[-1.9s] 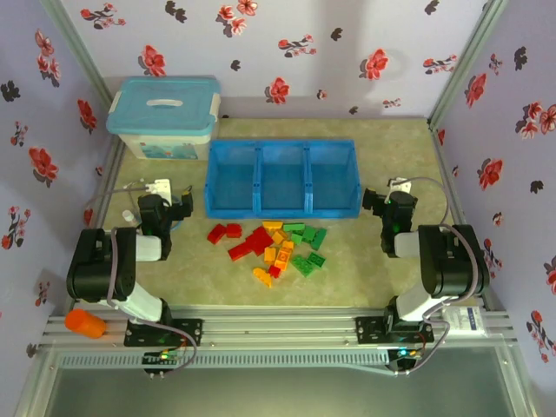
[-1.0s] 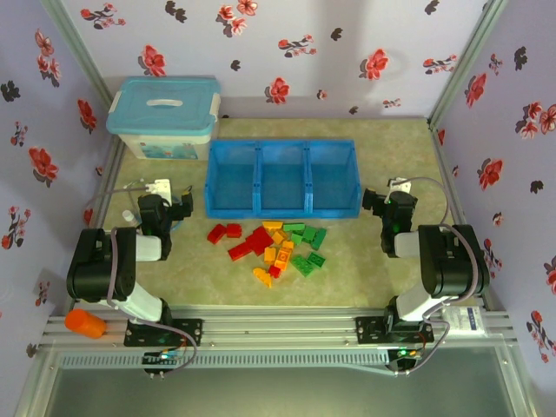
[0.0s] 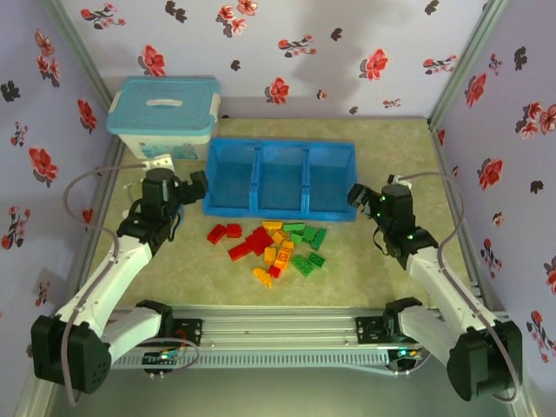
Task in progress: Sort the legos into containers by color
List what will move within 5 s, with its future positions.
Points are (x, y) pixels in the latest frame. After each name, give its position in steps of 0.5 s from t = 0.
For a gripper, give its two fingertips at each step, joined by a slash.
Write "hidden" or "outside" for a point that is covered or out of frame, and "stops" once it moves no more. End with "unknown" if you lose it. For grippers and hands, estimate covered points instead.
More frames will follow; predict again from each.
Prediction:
blue three-compartment bin: (280, 179) (280, 179) (281, 178) (281, 176) (282, 176) (289, 174) stops
robot's left gripper: (165, 181)/(198, 173) (188, 218)/(216, 213) (195, 219)/(216, 214) (198, 202)/(216, 198) (202, 199)/(217, 195) (214, 184)/(226, 182) (201, 185)/(225, 180) (198, 233)/(218, 228) (206, 237)/(224, 233) (210, 234)/(225, 231) (218, 235)/(227, 234)
robot's right gripper: (358, 189)/(385, 202) (350, 216)/(363, 220) (361, 211)/(365, 213) (362, 201)/(366, 203) (367, 200)/(373, 203) (369, 206)/(375, 209) (361, 205)/(378, 212) (342, 222)/(361, 227) (342, 227)/(362, 232) (344, 231)/(363, 236) (345, 233)/(363, 238)

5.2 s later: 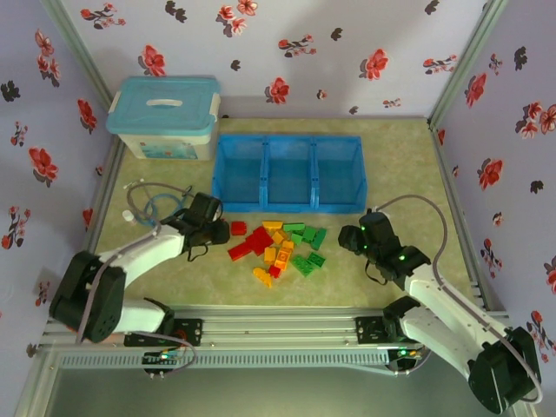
red rectangular brick: hidden (220, 196) hidden hidden (236, 199) stops
yellow rounded brick: (282, 259) (282, 259) (282, 259) (282, 259) (282, 259) (282, 259) (282, 259) (282, 259) (285, 232) (287, 204) (289, 177)
robot's left gripper: (216, 233)/(225, 232) (223, 196)/(231, 195) (233, 183)/(242, 182) (224, 178)/(247, 176) (213, 205)/(234, 204) (204, 232)/(223, 229) (201, 238)/(220, 235) (200, 239)/(218, 236) (200, 239)/(218, 236) (202, 244)/(220, 241) (204, 248)/(221, 246)
robot's right gripper: (346, 233)/(363, 239) (343, 236)/(360, 242) (340, 239)/(357, 244) (339, 240)/(356, 245) (325, 243)/(342, 244) (287, 249)/(304, 247) (277, 253)/(295, 253) (281, 255)/(291, 255) (279, 239)/(287, 239) (288, 186)/(296, 186) (283, 171)/(297, 171)

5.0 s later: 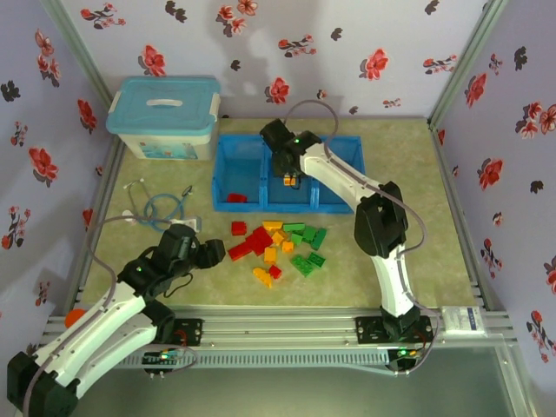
robot's right gripper: (283, 171)/(297, 171) (288, 189)/(308, 188) (294, 244)/(313, 240) (290, 265)/(307, 260) (293, 269)/(310, 264) (296, 266)/(313, 262) (297, 269)/(314, 265) (300, 267)/(309, 265) (305, 263)/(312, 262) (307, 263)/(318, 261) (300, 258)/(311, 256)

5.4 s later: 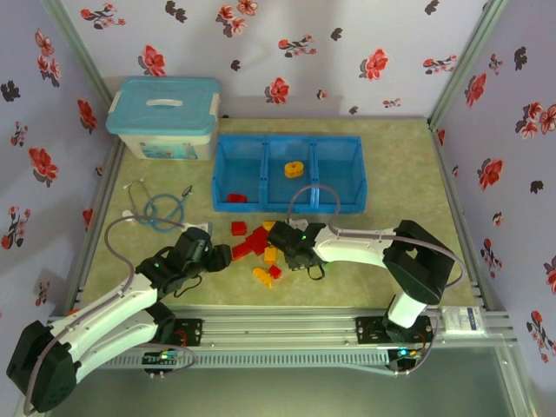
yellow curved brick: (262, 277) (262, 277) (262, 277) (262, 277) (262, 277) hidden hidden hidden hidden hidden (290, 183)
robot's left gripper: (212, 253)/(228, 251) (212, 253)/(228, 251) (222, 256)/(239, 256) (232, 270)/(250, 272) (247, 274)/(266, 275) (255, 275)/(273, 275) (255, 277)/(266, 277) (257, 258)/(263, 258) (269, 201)/(274, 201) (281, 178)/(286, 179) (274, 162)/(296, 164)
robot's right gripper: (300, 258)/(306, 256) (303, 251)/(310, 250) (335, 202)/(341, 202) (337, 185)/(344, 186) (334, 181)/(354, 184) (338, 201)/(357, 205) (342, 208)/(361, 212) (343, 222)/(361, 227) (342, 239)/(359, 244) (342, 240)/(359, 245) (341, 243)/(358, 248)

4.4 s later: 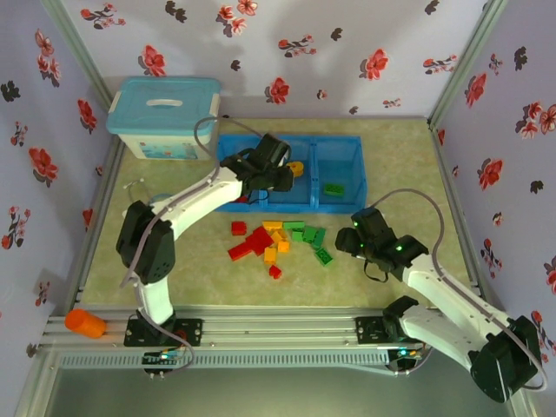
small dark green brick: (323, 256) (323, 256) (323, 256) (323, 256) (323, 256) hidden hidden hidden (333, 196) hidden (330, 198)
robot's left gripper: (282, 179)/(287, 180) (275, 164)/(297, 165) (261, 177)/(283, 179) (240, 211)/(260, 214) (227, 234)/(246, 235) (222, 238)/(241, 238) (221, 246)/(239, 246) (222, 254)/(239, 254) (220, 257)/(238, 257) (219, 259)/(238, 259) (223, 258)/(243, 259)
robot's right gripper: (342, 239)/(360, 244) (341, 242)/(358, 247) (339, 248)/(356, 252) (326, 259)/(345, 260) (316, 258)/(334, 256) (315, 259)/(324, 257) (322, 234)/(330, 233) (342, 192)/(350, 193) (329, 174)/(347, 177) (332, 190)/(352, 193) (333, 212)/(353, 215)

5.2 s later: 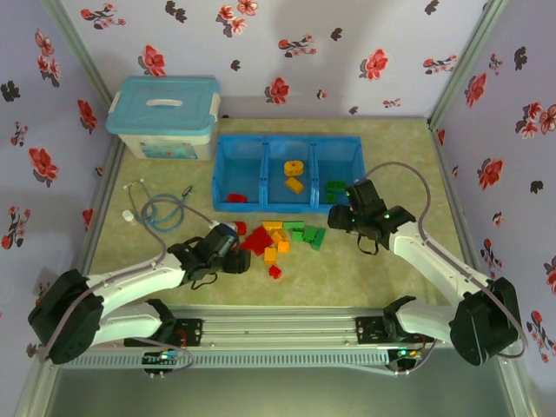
long red brick: (240, 251) hidden hidden (232, 242) (234, 214) (238, 186) (242, 185) stops
robot's left gripper: (223, 255)/(245, 257) (228, 247)/(248, 251) (231, 251)/(244, 253) (228, 254)/(236, 255) (230, 216)/(238, 217) (232, 187)/(240, 187) (222, 188)/(247, 188) (221, 224)/(243, 223) (226, 231)/(246, 230) (233, 229)/(243, 229) (233, 210)/(244, 210)
robot's right gripper: (335, 217)/(354, 221) (333, 225)/(351, 229) (332, 226)/(350, 231) (330, 228)/(347, 233) (327, 234)/(344, 238) (329, 235)/(345, 239) (327, 237)/(344, 241) (322, 244)/(339, 247) (320, 247)/(337, 250) stops

